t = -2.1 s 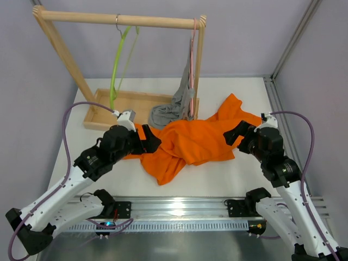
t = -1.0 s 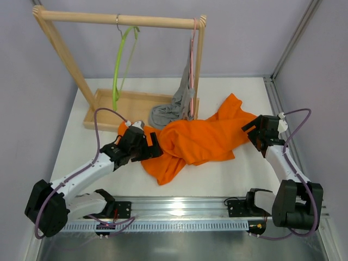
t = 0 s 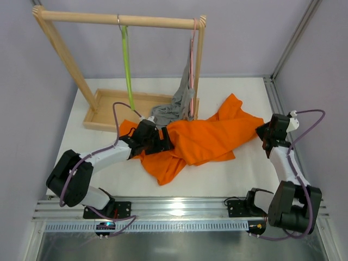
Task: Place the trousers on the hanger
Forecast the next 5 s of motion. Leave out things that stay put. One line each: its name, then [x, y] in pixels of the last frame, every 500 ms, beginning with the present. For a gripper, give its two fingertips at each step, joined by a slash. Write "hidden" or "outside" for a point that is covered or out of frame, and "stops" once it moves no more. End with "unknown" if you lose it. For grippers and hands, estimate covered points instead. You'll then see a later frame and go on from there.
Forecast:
orange trousers: [192, 139] [196, 143] [199, 148] [202, 151] [202, 153] [202, 153] [203, 153] [204, 153] [206, 153] [208, 153] [210, 154]
robot's left gripper: [160, 151]/[173, 147] [167, 148]/[167, 148] [152, 141]/[152, 141] [156, 146]/[164, 145] [159, 168]/[171, 169] [172, 178]/[185, 178] [185, 185]/[194, 184] [177, 177]/[177, 177] [144, 157]/[144, 157] [117, 142]/[117, 142] [139, 144]/[139, 144]
robot's right gripper: [259, 128]/[259, 128] [276, 128]/[276, 128] [294, 124]/[294, 124] [284, 130]/[284, 130] [281, 128]/[281, 128] [280, 129]/[280, 129] [279, 130]/[279, 130] [282, 131]/[282, 131] [300, 123]/[300, 123] [305, 123]/[305, 123] [289, 129]/[289, 129]

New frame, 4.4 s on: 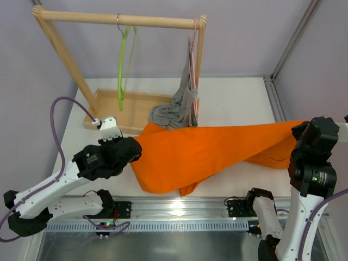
orange trousers: [208, 152] [210, 154] [212, 156] [212, 156] [212, 156] [212, 156] [212, 156] [210, 154] [203, 150] [205, 154] [216, 162]
green hanger: [125, 62] [126, 62] [128, 62] [133, 60] [132, 61] [129, 62] [122, 62] [121, 60] [123, 59] [120, 57] [119, 59]
robot's left gripper: [120, 143]/[120, 143] [131, 146]/[131, 146] [146, 138]/[156, 138] [124, 140]/[135, 137] [127, 167]/[132, 164] [132, 168]/[139, 164] [132, 172]/[139, 167] [135, 166]/[135, 166] [96, 133]/[96, 133] [68, 138]/[68, 138] [52, 139]/[52, 139]
robot's right gripper: [307, 123]/[307, 123] [290, 129]/[290, 129] [289, 126]/[289, 126] [287, 126]/[287, 126] [286, 126]/[286, 126] [286, 126]/[286, 126] [285, 126]/[285, 126] [285, 126]/[285, 126] [291, 125]/[291, 125] [302, 131]/[302, 131] [315, 129]/[315, 129]

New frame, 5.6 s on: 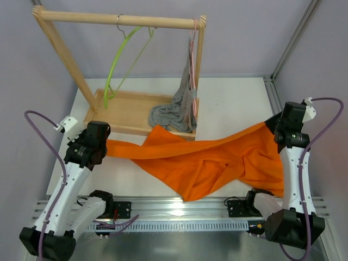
orange trousers: [216, 162] [213, 154] [209, 149] [208, 148] [209, 150] [209, 151] [209, 151] [208, 150] [206, 151] stops
green hanger: [123, 61] [123, 62] [125, 62] [131, 62] [132, 62] [131, 61] [132, 60] [133, 61] [130, 61] [133, 62] [129, 62]
robot's left gripper: [82, 143]/[82, 143] [84, 141]/[84, 141] [84, 127]/[84, 127] [87, 124]/[87, 124] [79, 130]/[87, 120] [89, 149]/[96, 138] [95, 148]/[99, 142] [91, 137]/[91, 137] [87, 145]/[92, 138] [120, 155]/[129, 149] [129, 169]/[138, 163]
robot's right gripper: [270, 121]/[270, 121] [265, 109]/[265, 109] [259, 109]/[259, 109] [257, 108]/[257, 108] [255, 105]/[259, 111] [256, 103]/[261, 109] [254, 106]/[259, 111] [253, 107]/[258, 112] [252, 109]/[258, 115] [250, 117]/[255, 123] [251, 129]/[256, 135]

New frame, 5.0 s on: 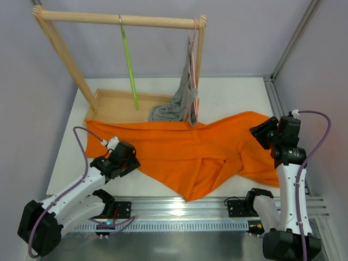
orange trousers: [206, 151] [206, 151] [206, 151] [207, 151] [206, 150] [206, 148] [204, 147] [209, 150] [205, 154] [200, 156] [199, 156]
robot's left gripper: [129, 169]/[138, 163] [133, 166]/[140, 161] [130, 160]/[130, 160] [120, 154]/[120, 154] [120, 161]/[120, 161] [117, 150]/[117, 150] [105, 147]/[105, 147] [85, 140]/[85, 140] [88, 143]/[88, 143] [94, 157]/[94, 157] [87, 148]/[96, 137]
robot's right gripper: [251, 129]/[256, 136] [251, 139]/[256, 145] [242, 141]/[247, 147] [224, 159]/[231, 163] [221, 165]/[229, 169] [230, 162]/[230, 162] [240, 157]/[240, 157] [244, 143]/[244, 143] [229, 147]/[229, 147] [221, 145]/[222, 145] [216, 133]/[222, 135]

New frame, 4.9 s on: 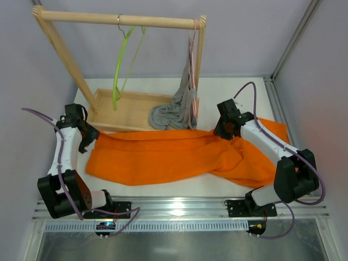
orange trousers: [199, 156] [201, 156] [202, 156] [202, 155] [201, 154] [196, 149] [192, 148] [190, 146] stops
pink hanger: [192, 73] [192, 73] [192, 73] [192, 73] [192, 73] [192, 73] [189, 72] [188, 65] stops
grey garment: [178, 104] [178, 104] [178, 104] [178, 104] [178, 104] [178, 102] [178, 101] [181, 95] stops
robot's left gripper: [87, 150]/[96, 140] [96, 140]/[103, 130] [98, 139]/[104, 130] [103, 135]/[103, 135] [99, 129]/[99, 129] [86, 122]/[86, 122] [80, 123]/[80, 123] [82, 116]/[82, 116] [78, 117]/[82, 113] [71, 135]/[78, 126] [81, 162]/[88, 152]
robot's right gripper: [216, 134]/[221, 137] [231, 124]/[236, 128] [233, 121]/[238, 125] [241, 115]/[247, 121] [243, 122]/[243, 123] [247, 113]/[247, 113] [240, 112]/[240, 112] [235, 110]/[235, 110] [233, 108]/[237, 111] [248, 117]/[254, 125] [260, 150]/[265, 159]

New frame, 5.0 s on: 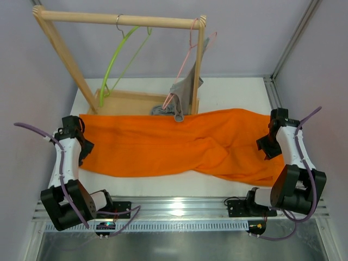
robot's left gripper: [82, 164]/[88, 153] [82, 170]/[88, 160] [86, 173]/[91, 164] [89, 168]/[89, 168] [82, 170]/[88, 159] [88, 171]/[88, 171] [79, 164]/[83, 156] [90, 171]/[90, 170] [82, 163]/[82, 163] [78, 156]/[78, 156] [83, 175]/[88, 165]
robot's right gripper: [260, 151]/[265, 159] [256, 154]/[261, 162] [264, 164]/[268, 173] [263, 165]/[267, 173] [263, 161]/[267, 168] [262, 161]/[266, 168] [262, 160]/[266, 168] [262, 159]/[267, 167] [264, 159]/[268, 166] [265, 157]/[269, 163] [264, 154]/[269, 161]

